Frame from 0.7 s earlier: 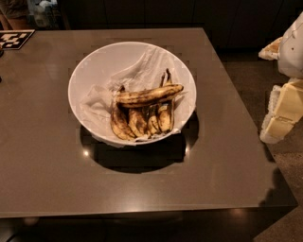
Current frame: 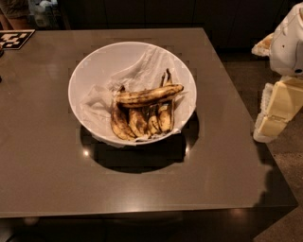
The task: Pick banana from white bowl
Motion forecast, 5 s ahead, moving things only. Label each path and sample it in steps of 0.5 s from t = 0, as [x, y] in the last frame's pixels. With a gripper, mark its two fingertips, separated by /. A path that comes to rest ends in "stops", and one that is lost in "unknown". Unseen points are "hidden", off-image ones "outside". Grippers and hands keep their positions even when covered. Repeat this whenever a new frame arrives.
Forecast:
robot gripper with yellow fingers: [260, 138]/[253, 51] [252, 135]/[241, 46] [244, 132]/[228, 40] [225, 124]/[207, 34] [196, 111]/[177, 28] [177, 103]/[158, 25] [164, 103]/[151, 36] [152, 102]/[146, 49] [149, 104]/[146, 56] [151, 107]/[149, 64] [155, 111]/[154, 76]

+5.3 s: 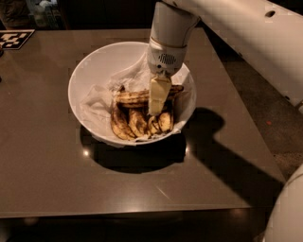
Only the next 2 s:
brown-spotted ripe banana: [148, 96] [150, 95] [153, 88] [156, 89] [159, 90]
robot gripper with yellow fingers: [154, 114]/[155, 82] [155, 107]/[156, 88] [158, 102]/[160, 84] [164, 104]/[164, 80] [170, 105]/[169, 77]

